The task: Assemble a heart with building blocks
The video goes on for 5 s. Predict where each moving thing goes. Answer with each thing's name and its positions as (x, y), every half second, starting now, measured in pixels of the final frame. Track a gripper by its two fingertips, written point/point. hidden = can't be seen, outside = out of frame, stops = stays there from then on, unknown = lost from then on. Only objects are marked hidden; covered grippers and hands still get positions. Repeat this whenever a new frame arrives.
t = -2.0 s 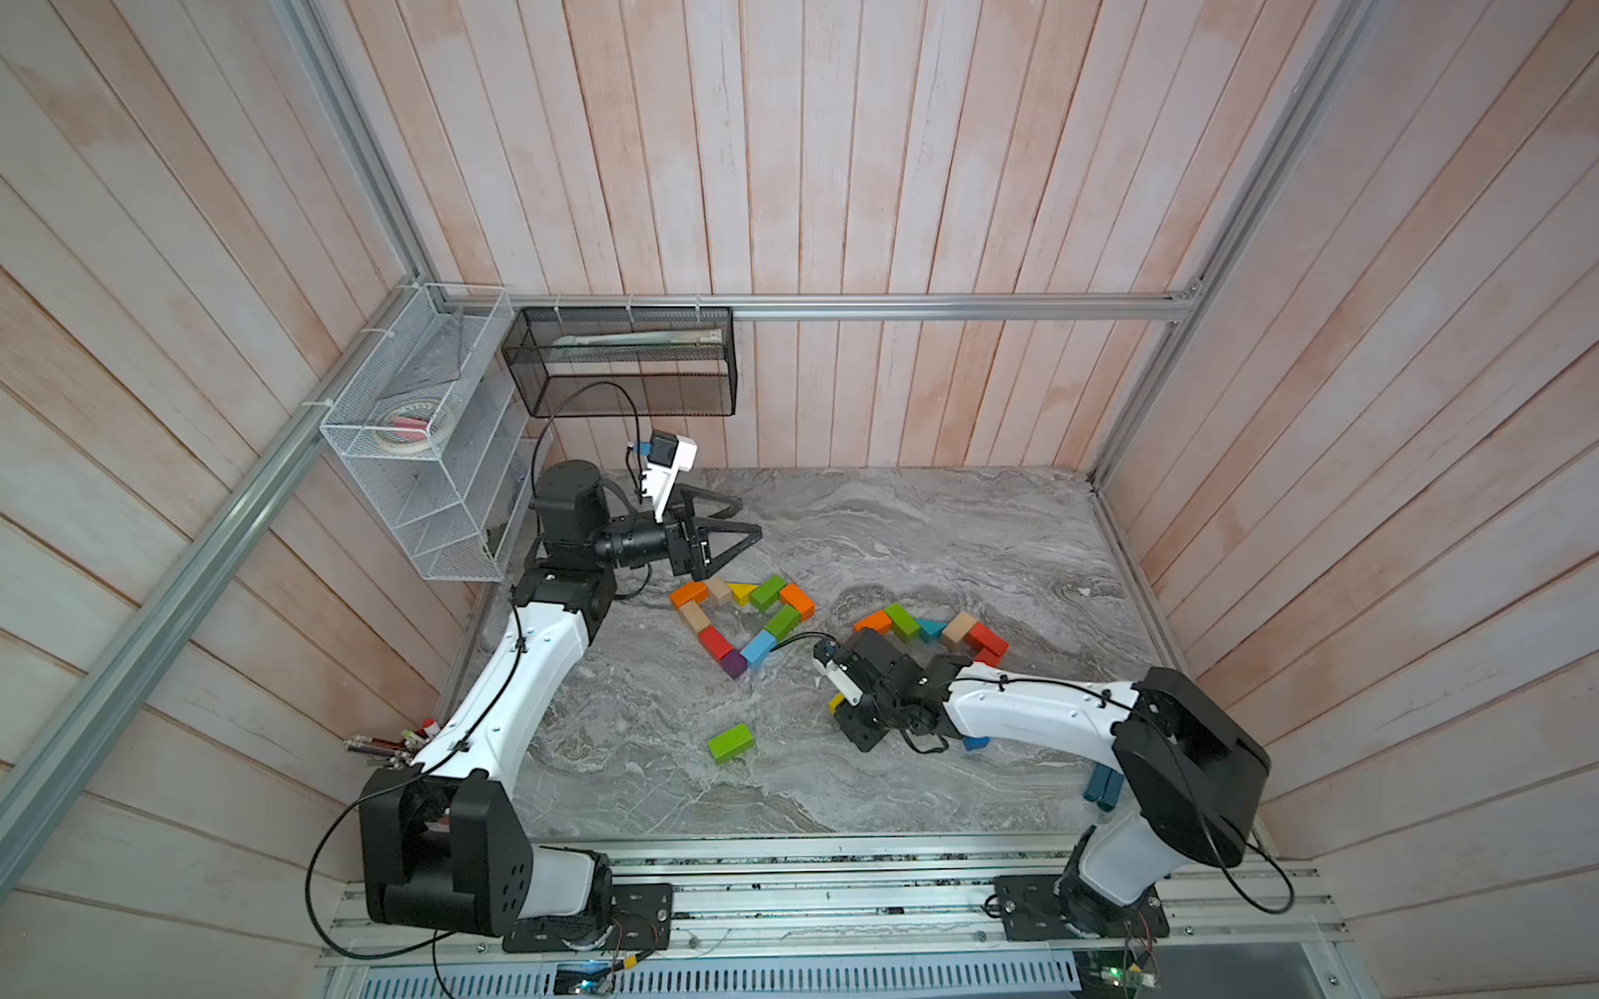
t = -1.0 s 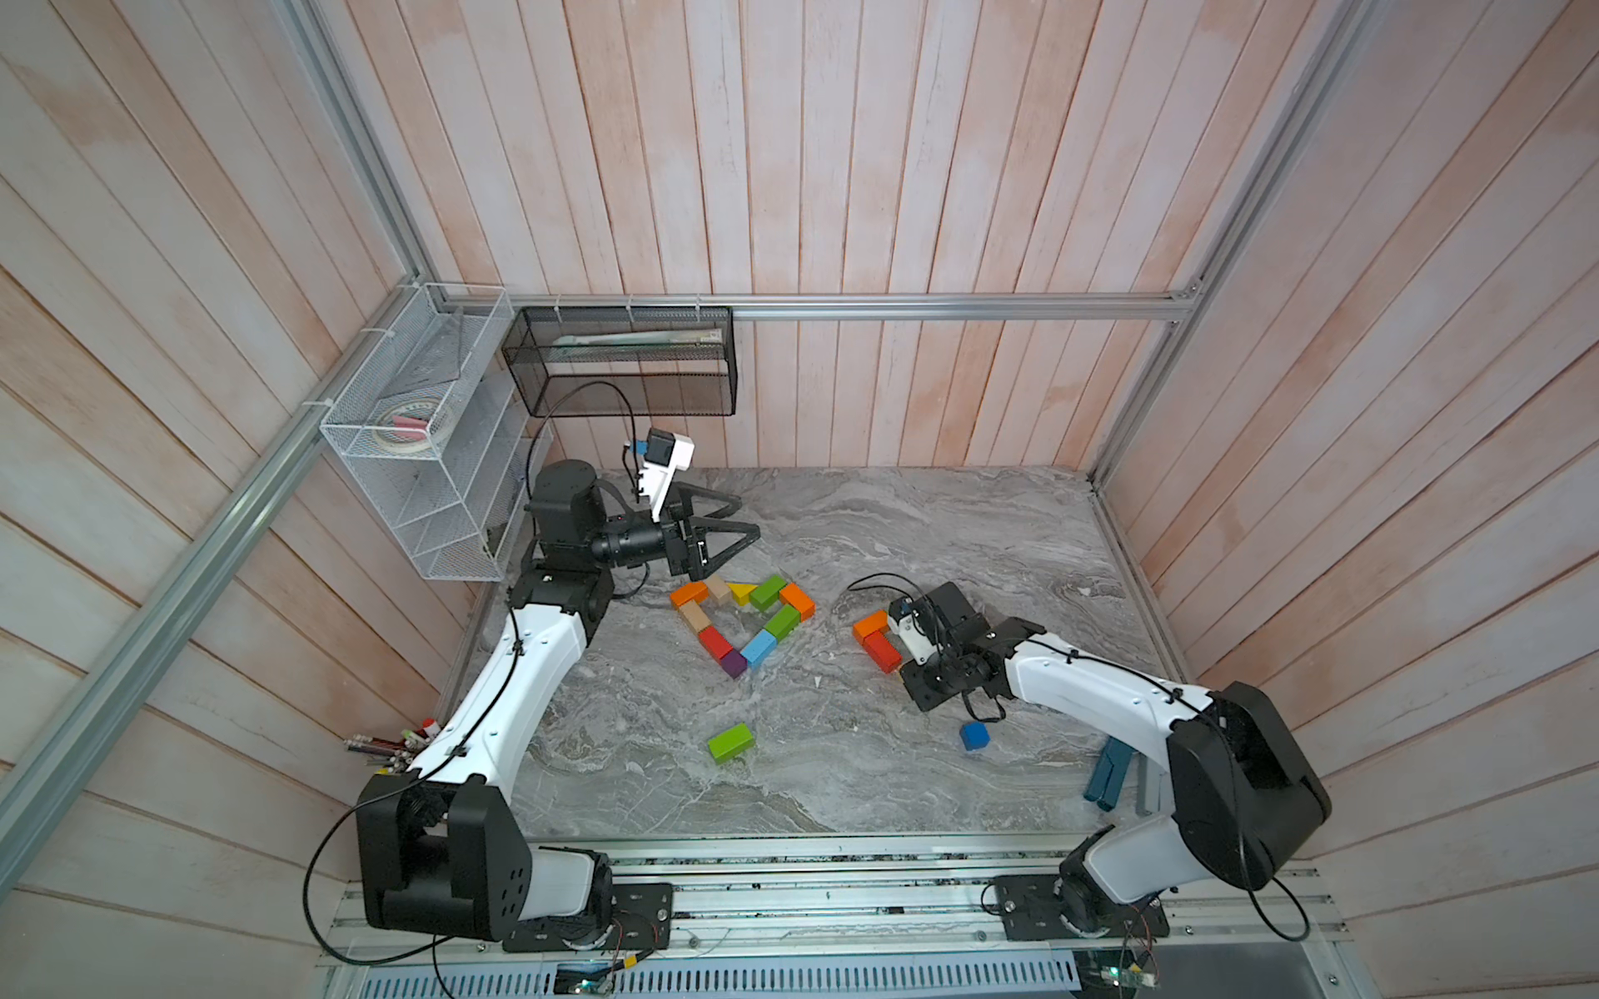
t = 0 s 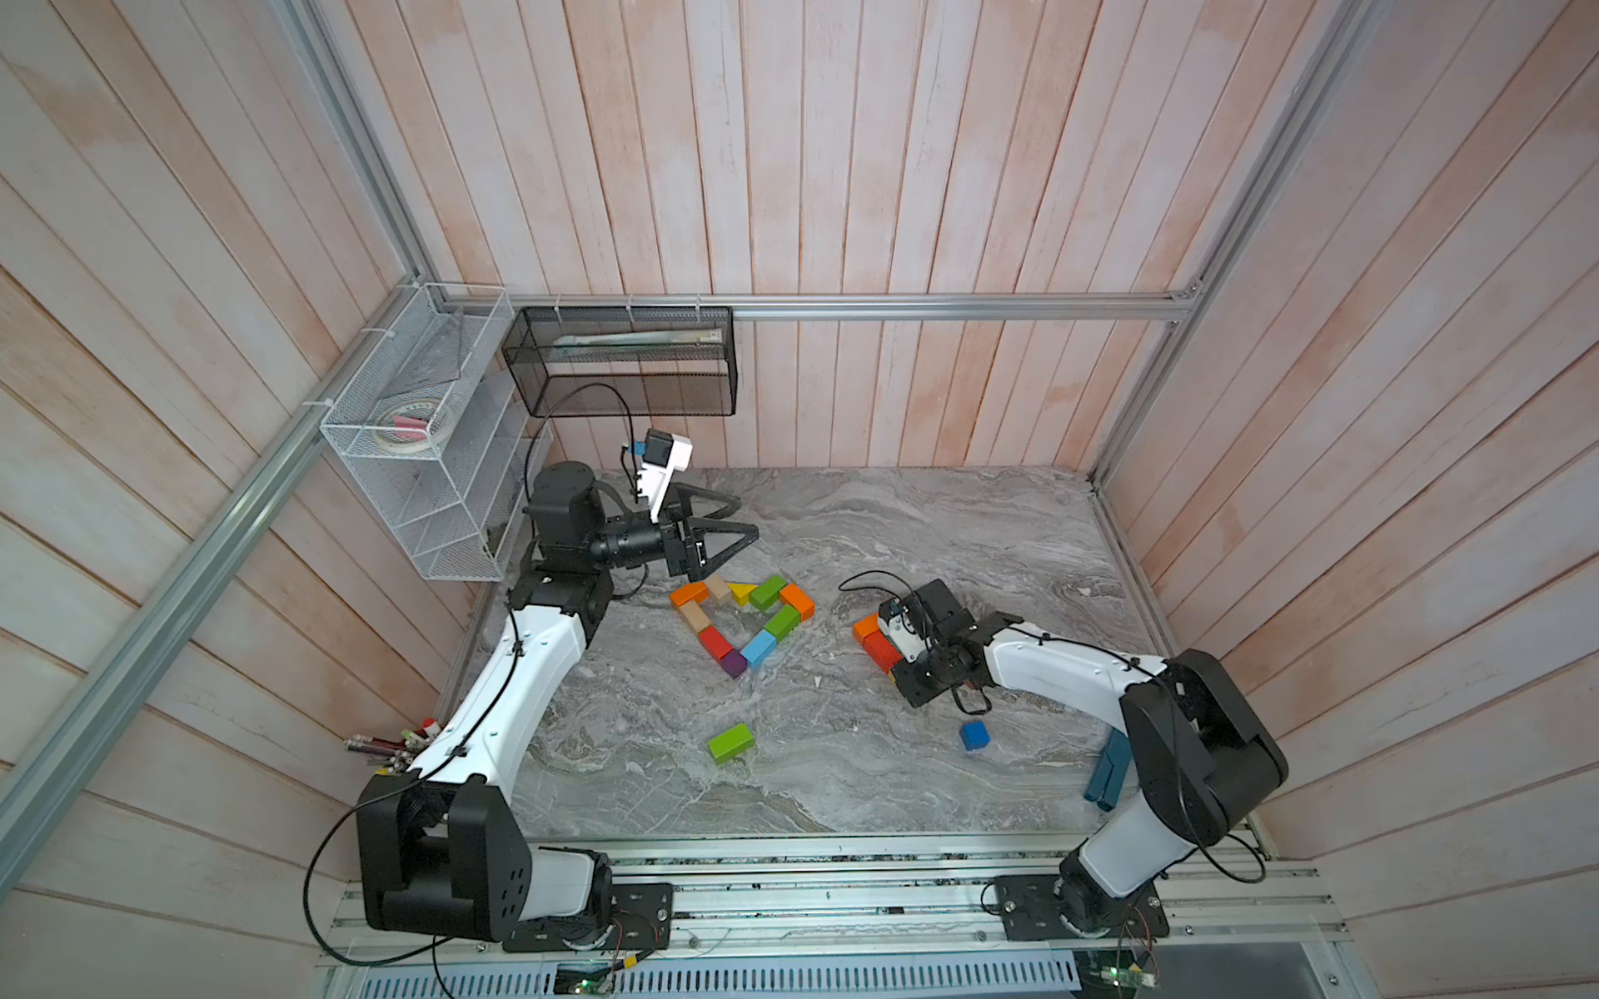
robot's left gripper: (740, 502)/(756, 532) (739, 502)/(756, 532) (740, 502)/(756, 532) (739, 502)/(755, 533) (739, 502)/(755, 533) (738, 502)/(754, 533) (729, 499)/(746, 528) (709, 492)/(729, 518) stops
robot's right gripper: (900, 687)/(914, 678) (899, 686)/(913, 677) (897, 690)/(915, 679) (897, 689)/(912, 680) (897, 688)/(911, 679) (891, 690)/(916, 675) (853, 669)/(885, 643) (739, 708)/(766, 662) (716, 755)/(735, 698) (718, 759)/(732, 707) (716, 747)/(723, 724)

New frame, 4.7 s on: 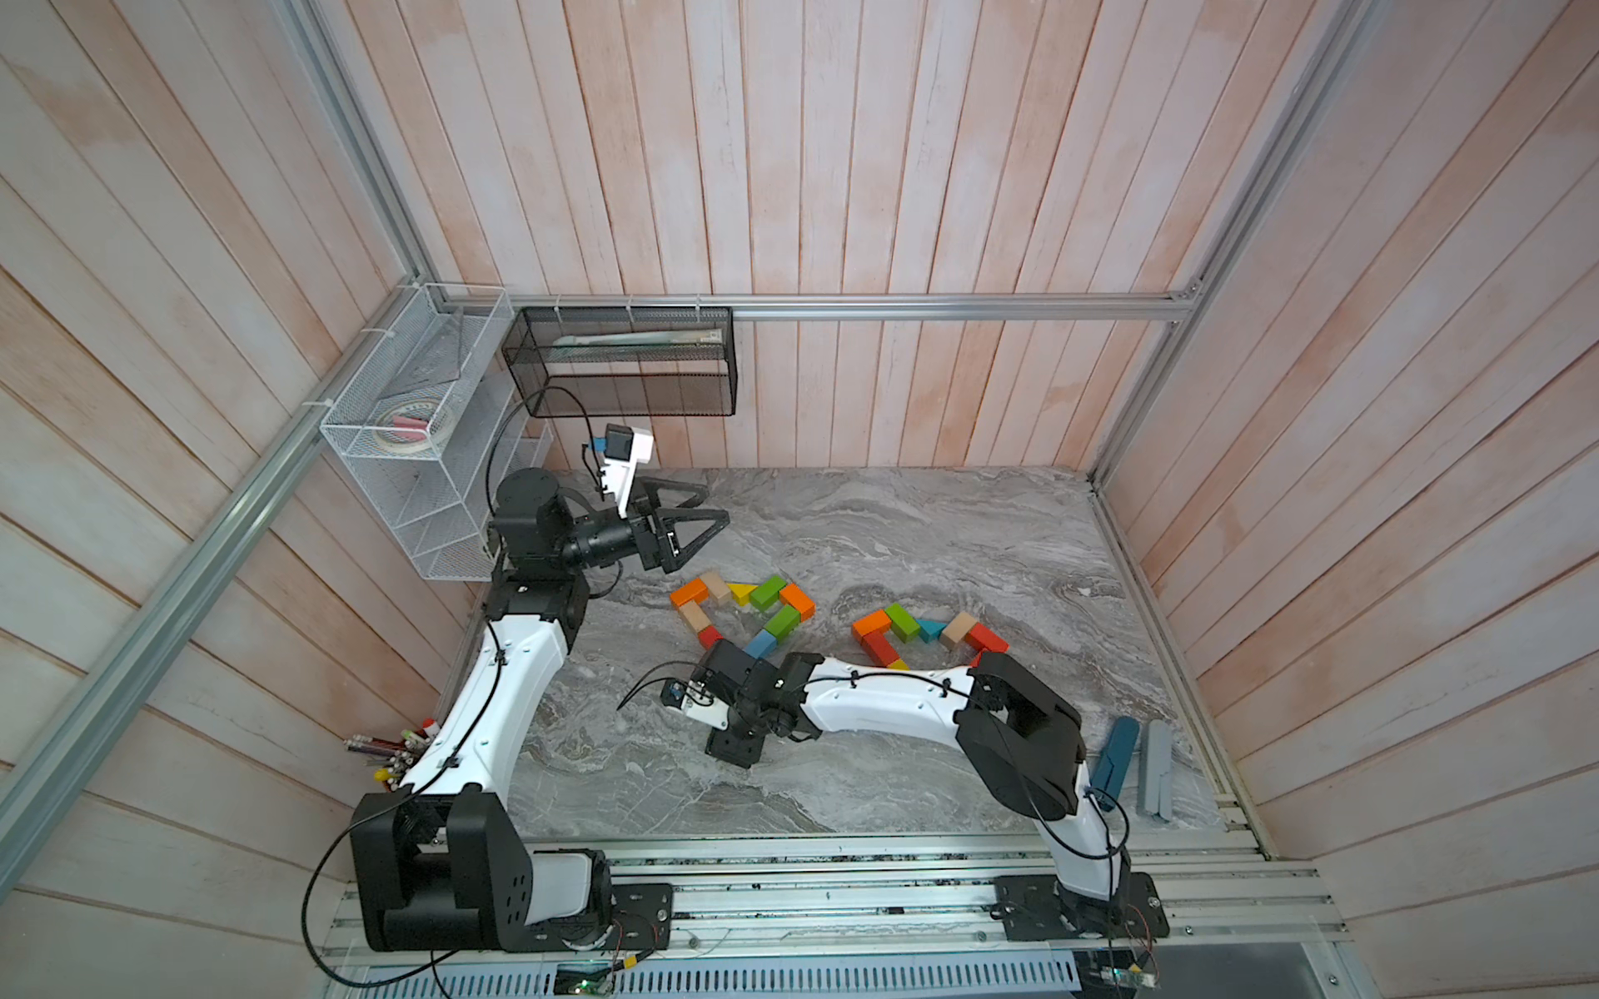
robot's left gripper: (707, 490)/(726, 516) (707, 488)/(726, 515) (707, 490)/(726, 515) (739, 514)/(767, 532) (737, 574)/(784, 586) (747, 654)/(797, 669) (789, 703)/(831, 733) (827, 734)/(863, 765) (847, 745)/(877, 771) (848, 749)/(871, 769) (860, 749)/(874, 762)
robot's right gripper: (715, 753)/(726, 711) (718, 747)/(726, 728) (789, 755)/(803, 741) (849, 744)/(868, 740) (868, 770)/(905, 770) (838, 773)/(868, 765) (900, 749)/(929, 734) (978, 750)/(1017, 730) (985, 759)/(1029, 741) stops

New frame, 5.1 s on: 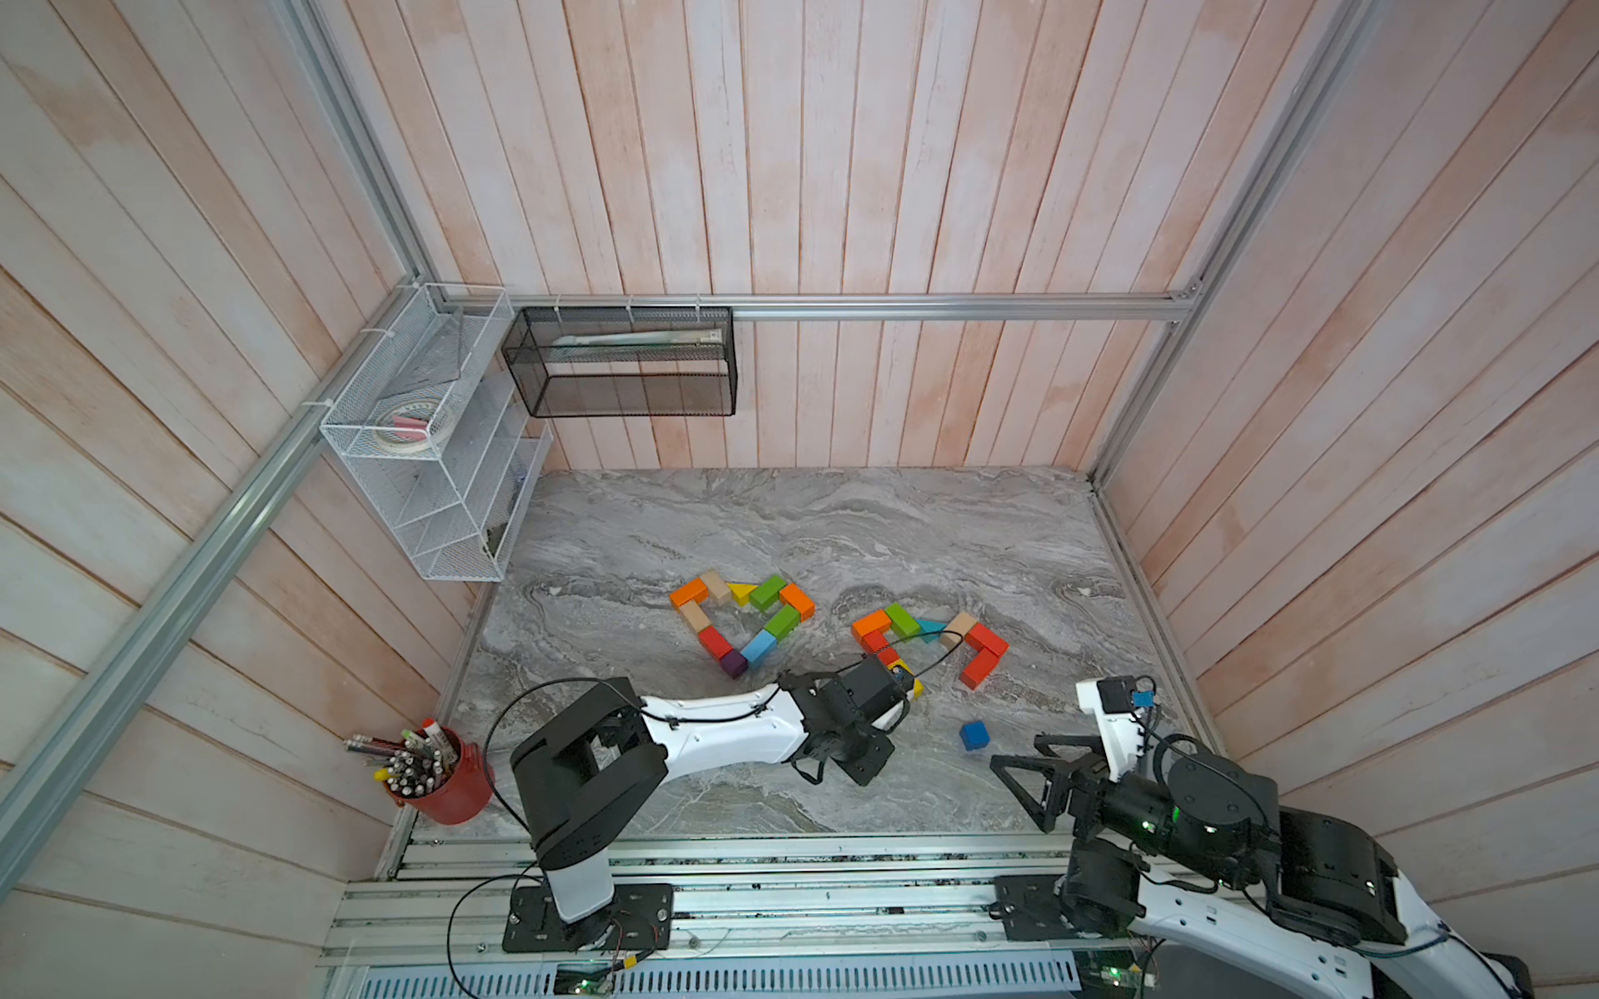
robot's left gripper: (865, 746)/(879, 759) (901, 718)/(915, 731) (933, 700)/(945, 714) (945, 697)/(958, 711) (949, 693)/(961, 706) (948, 683)/(961, 696) (949, 679)/(962, 691) (945, 676)/(961, 693) (948, 677)/(965, 695) (951, 677)/(968, 694) (955, 656)/(981, 679)

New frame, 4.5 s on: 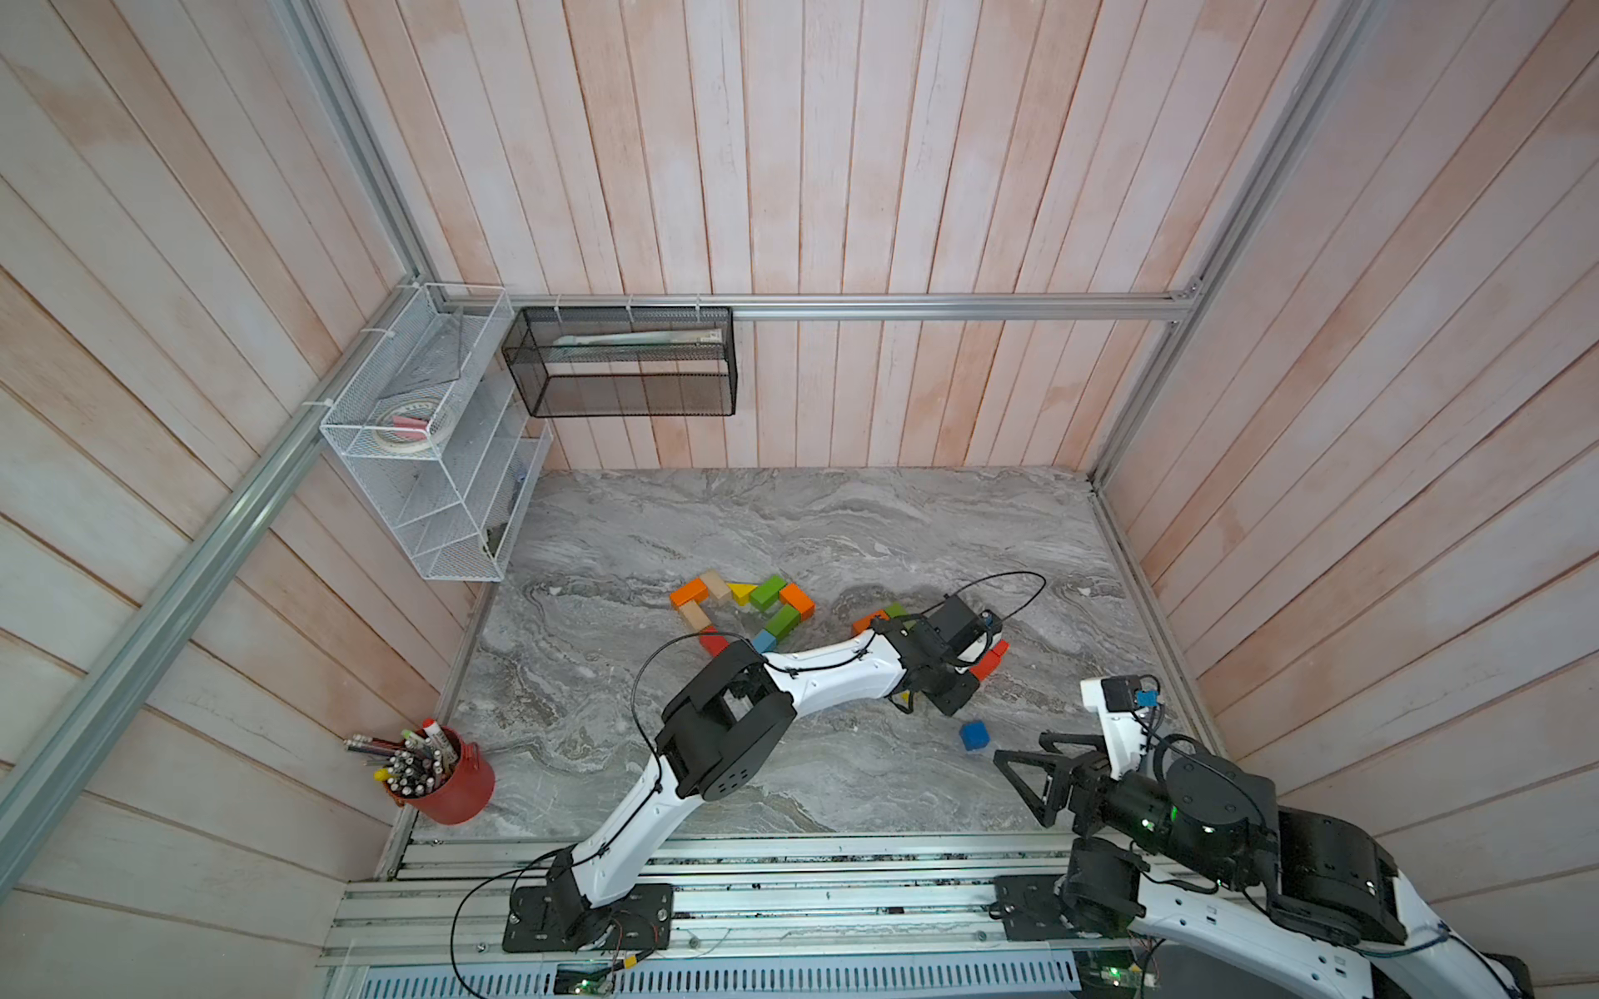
robot's left gripper: (951, 677)/(968, 694) (955, 656)/(981, 679) (917, 554)/(947, 571) (813, 513)/(842, 525) (772, 515)/(812, 536) (741, 498)/(779, 518) (759, 509)/(786, 537) (768, 511)/(788, 542) stops
robot's right gripper: (996, 753)/(1040, 738) (995, 743)/(1035, 728) (969, 714)/(1009, 701) (874, 676)/(926, 665) (907, 635)/(957, 633) (944, 629)/(999, 631) (943, 660)/(986, 665) (954, 701)/(992, 711) (953, 726)/(989, 733) stops

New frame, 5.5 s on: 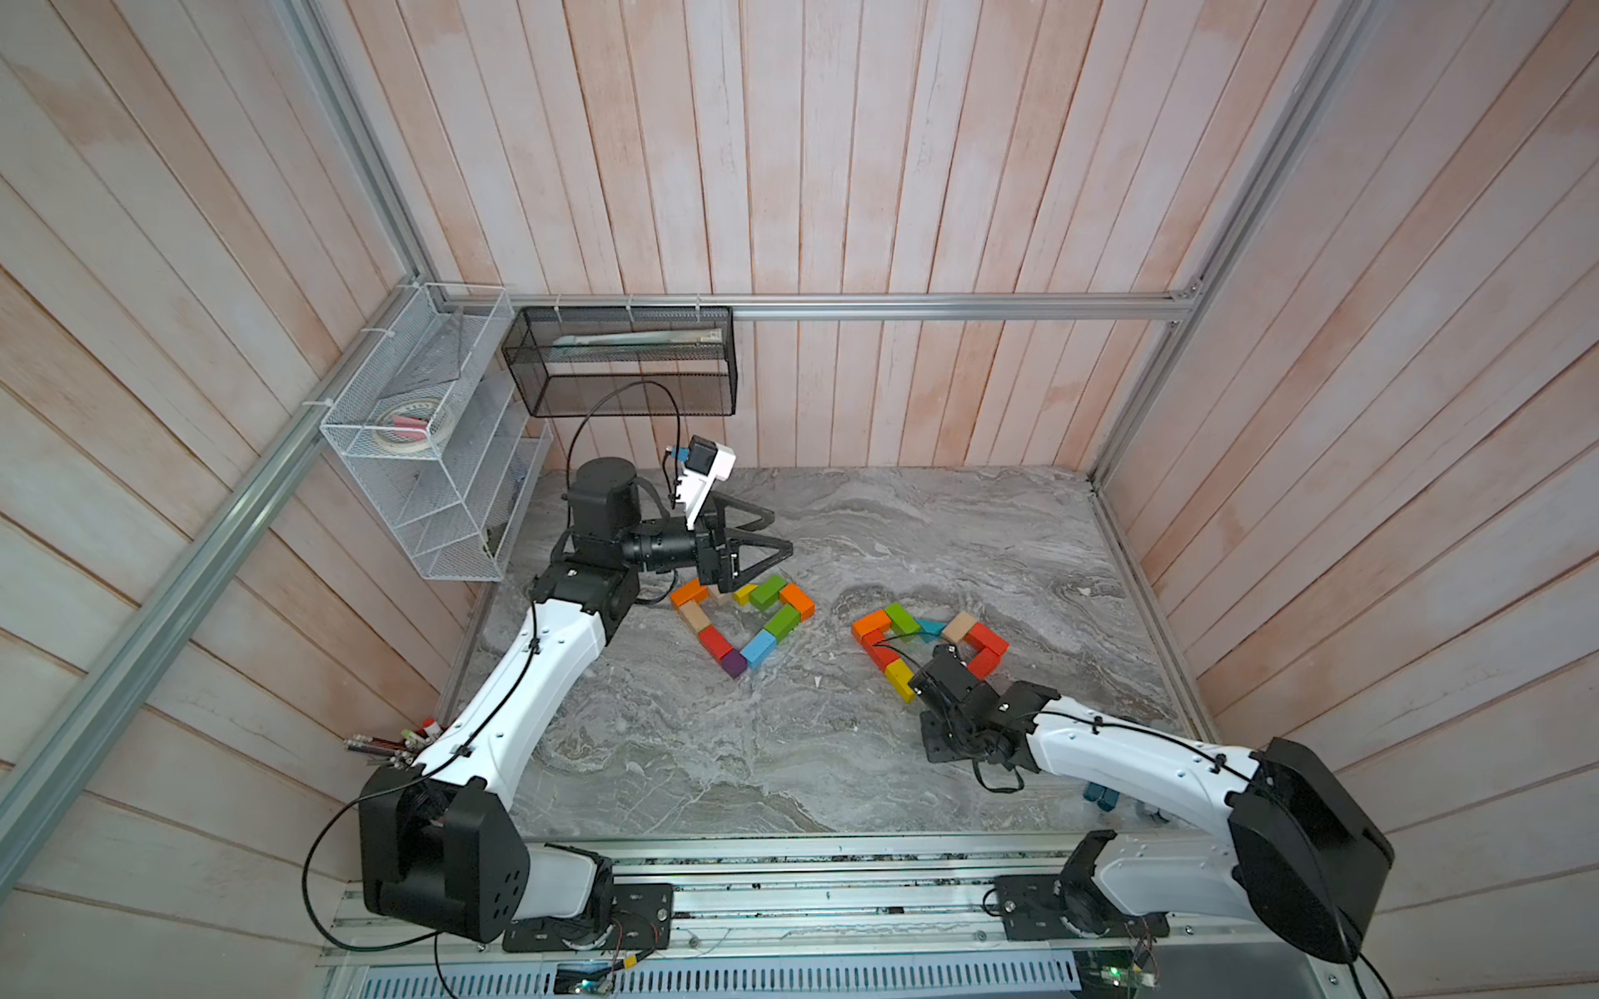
robot's left gripper: (774, 517)/(791, 549) (775, 518)/(791, 550) (775, 518)/(791, 550) (776, 518)/(792, 551) (776, 518)/(792, 551) (776, 518)/(792, 551) (776, 518)/(792, 551) (775, 517)/(791, 550) (705, 527)/(754, 544) (610, 592)/(675, 592) (587, 608)/(651, 606)
robot's right gripper: (937, 733)/(955, 731) (902, 721)/(918, 714) (900, 716)/(916, 708) (908, 708)/(924, 699) (914, 708)/(929, 699) (914, 707)/(935, 694) (919, 703)/(940, 690) (910, 691)/(936, 676) (919, 613)/(978, 601) (1015, 598)/(1080, 607) (1025, 619)/(1090, 630)

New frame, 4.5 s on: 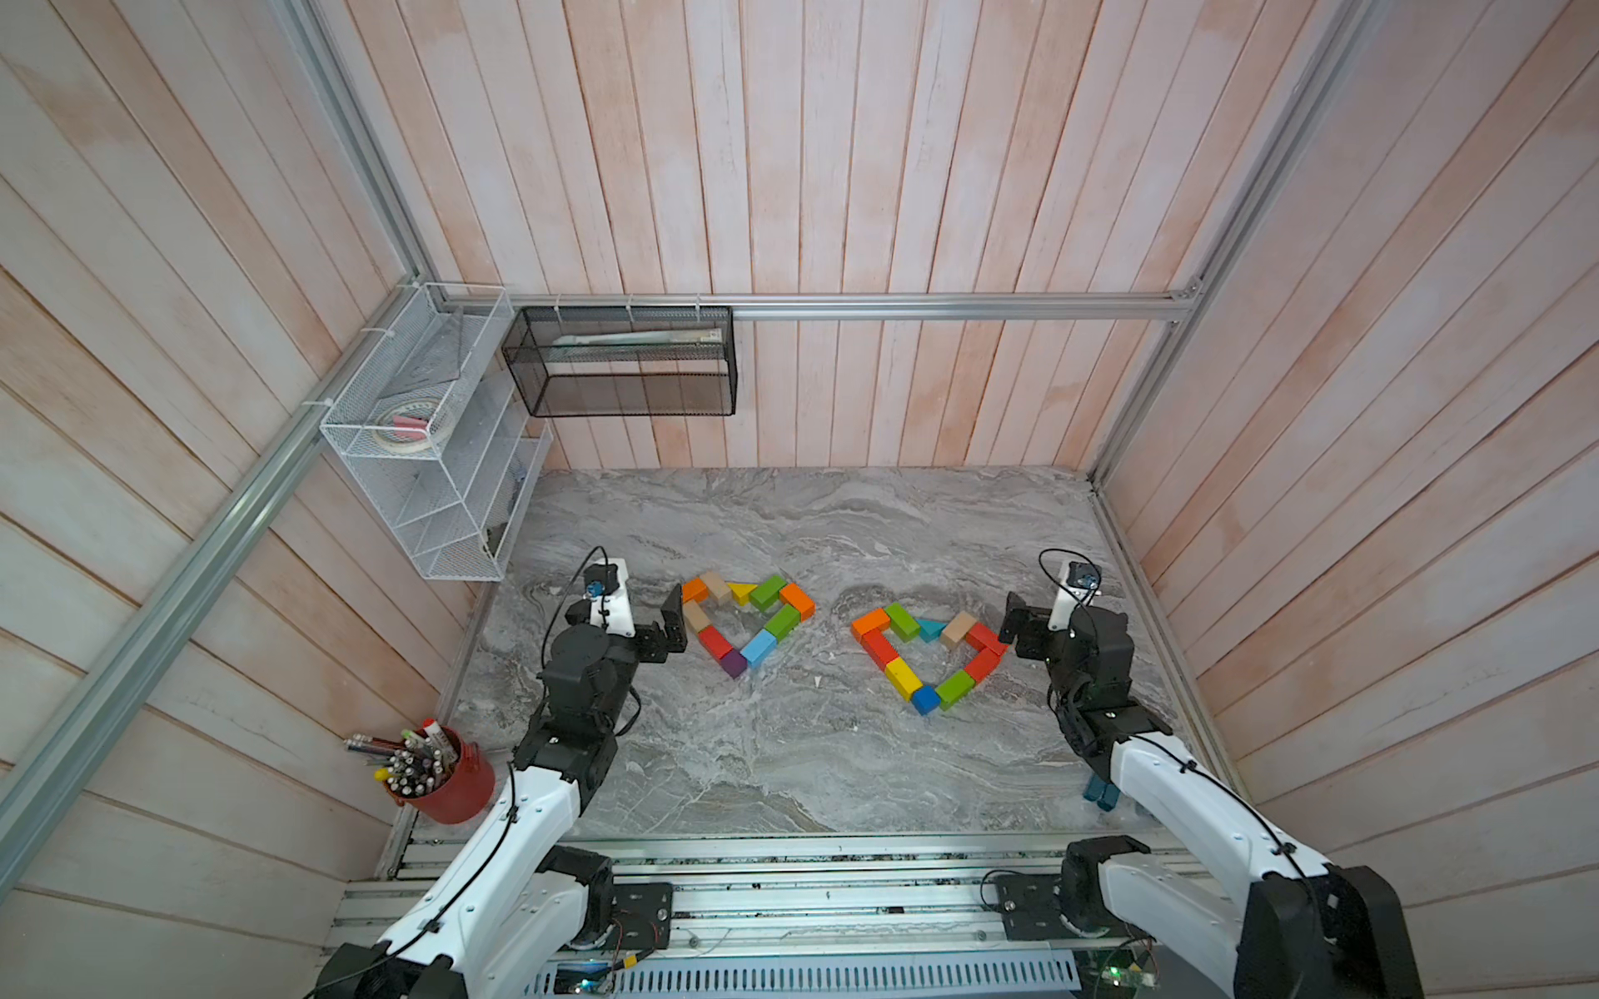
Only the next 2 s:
robot's left gripper: (612, 587)/(678, 588) (588, 610)/(652, 608) (572, 586)/(637, 584) (586, 622)/(647, 619) (586, 600)/(646, 597)

